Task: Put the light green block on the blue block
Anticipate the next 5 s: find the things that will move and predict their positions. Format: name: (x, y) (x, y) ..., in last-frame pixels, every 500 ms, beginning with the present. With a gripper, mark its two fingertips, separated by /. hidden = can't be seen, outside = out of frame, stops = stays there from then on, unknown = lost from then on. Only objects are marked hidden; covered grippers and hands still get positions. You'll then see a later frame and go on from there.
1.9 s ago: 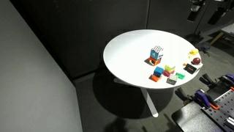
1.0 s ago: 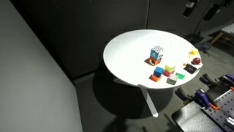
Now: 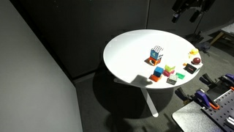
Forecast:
gripper: (192, 22)/(175, 23) (186, 29)/(170, 31) (182, 36)/(168, 38) (180, 42)/(167, 45) (179, 47)/(167, 50) (182, 51)/(170, 54) (183, 51)/(171, 54) (183, 51)/(171, 54) (183, 54)/(171, 57) (181, 57)/(170, 60) (179, 60)/(169, 63)

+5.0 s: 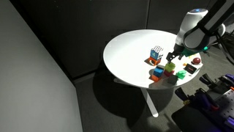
light green block: (170, 67) (170, 67) (170, 67) (170, 66) (171, 65) (170, 62) (166, 59) (163, 60) (162, 62) (162, 64) (162, 65)
gripper: (179, 60)/(169, 63) (176, 60)/(168, 64) (174, 62)/(166, 66) (173, 65)/(168, 68) (172, 64)/(168, 66) (171, 61)/(167, 63) (167, 57)/(163, 60) (163, 58)/(159, 61) (162, 60)/(159, 64) (162, 62)/(160, 66) (162, 62)/(160, 66)

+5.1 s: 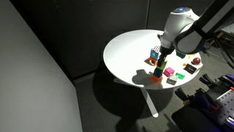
gripper: (162, 62)/(160, 67) (162, 64)/(159, 68) (161, 65)/(159, 69) (163, 62)/(158, 70) (164, 61)/(159, 68) (162, 61)/(157, 67) (164, 58)/(158, 65) (173, 56)/(165, 62) (179, 53)/(170, 59) (183, 49)/(172, 55) (184, 43)/(172, 48)

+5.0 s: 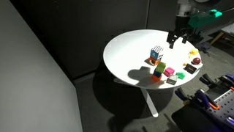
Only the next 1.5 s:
gripper: (184, 43)/(172, 48) (184, 39)/(172, 43) stops

